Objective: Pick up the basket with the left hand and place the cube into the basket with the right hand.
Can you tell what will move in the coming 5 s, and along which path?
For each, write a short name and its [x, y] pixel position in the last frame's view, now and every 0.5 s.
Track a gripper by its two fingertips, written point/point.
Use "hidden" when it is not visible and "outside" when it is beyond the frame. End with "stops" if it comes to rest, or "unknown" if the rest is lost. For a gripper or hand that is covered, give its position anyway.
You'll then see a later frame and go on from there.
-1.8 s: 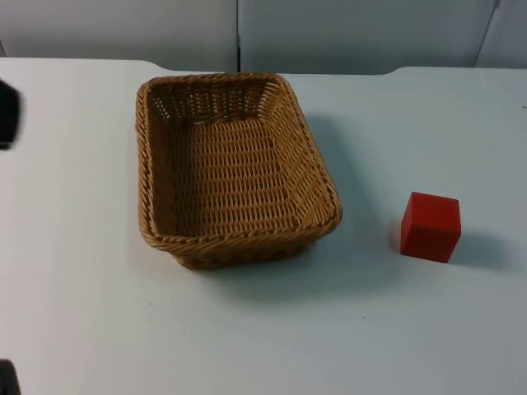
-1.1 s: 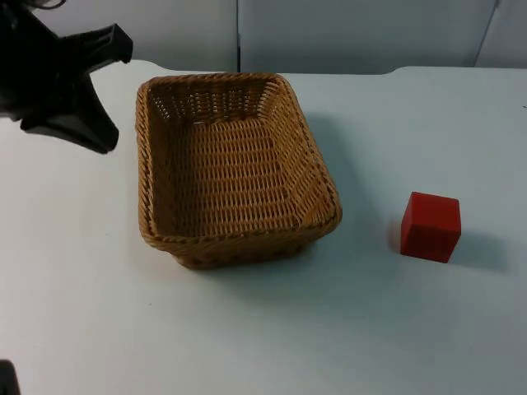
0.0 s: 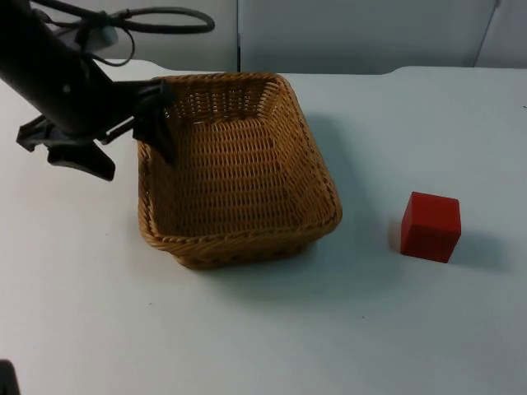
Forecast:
brown wicker basket: [234, 173] [224, 180] [199, 144] [221, 105] stops
left gripper: [111, 176]/[173, 160] [148, 171]/[166, 171] [115, 132]/[137, 132] [128, 96]/[153, 96] stops

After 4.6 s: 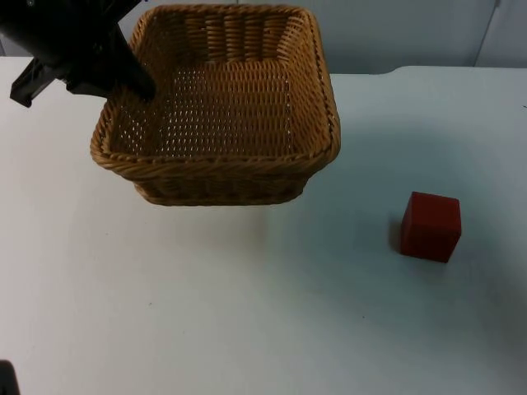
brown wicker basket: [220, 105] [220, 105] [220, 105] [220, 105] [220, 105] [220, 105] [220, 105] [215, 98] [203, 87] [198, 79] [201, 76]
red cube: [431, 227] [431, 227] [431, 227] [431, 227] [455, 179] [469, 150] hidden [249, 79] [218, 80] [207, 74] [209, 72]
left gripper: [127, 96]/[152, 96] [127, 96]/[152, 96] [127, 96]/[152, 96] [127, 96]/[152, 96] [127, 96]/[152, 96] [127, 96]/[152, 96] [127, 96]/[152, 96] [124, 91]/[147, 90] [115, 82]/[137, 79] [110, 75]/[132, 70] [112, 73]/[134, 68]
right gripper: outside [453, 132]/[458, 140] [400, 187]/[490, 191] [387, 200]/[482, 210] [424, 164]/[491, 167] [445, 143]/[497, 142] outside [224, 8]/[290, 16] outside outside outside

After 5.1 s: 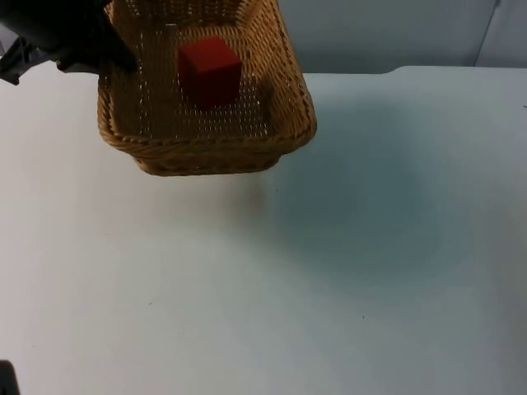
brown wicker basket: [202, 76] [237, 121] [272, 166] [286, 184] stops
red cube: [209, 72] [245, 117] [281, 163] [295, 181] stops
left gripper: [113, 73]/[134, 68] [153, 116]/[172, 112] [193, 160]/[210, 155] [173, 170]/[213, 150] outside outside outside outside outside outside outside

